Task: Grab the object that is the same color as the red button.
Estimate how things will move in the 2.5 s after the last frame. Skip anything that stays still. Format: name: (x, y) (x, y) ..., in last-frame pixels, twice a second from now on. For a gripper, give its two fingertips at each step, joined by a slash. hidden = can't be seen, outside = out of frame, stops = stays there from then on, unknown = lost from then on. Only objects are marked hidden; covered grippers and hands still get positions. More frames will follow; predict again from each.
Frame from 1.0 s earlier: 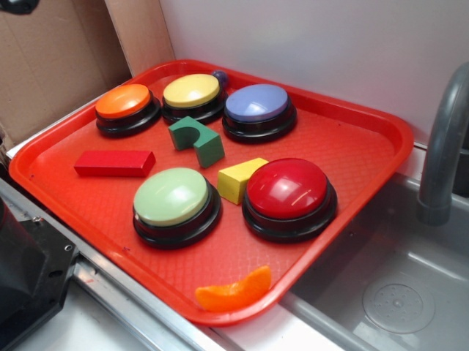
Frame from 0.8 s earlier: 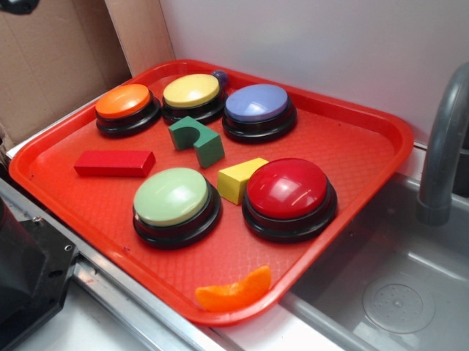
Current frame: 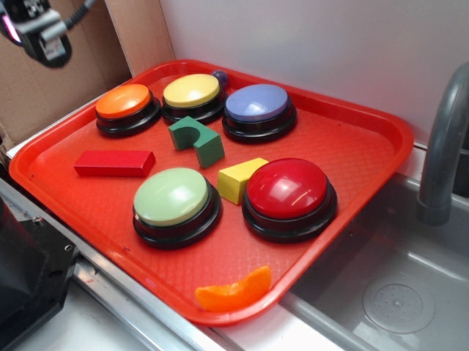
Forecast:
robot's right gripper: (42, 51)/(68, 68) (95, 90)/(101, 123) (127, 126)/(118, 161) (137, 149)/(119, 181) (139, 158)/(126, 182) (128, 141)/(124, 163)

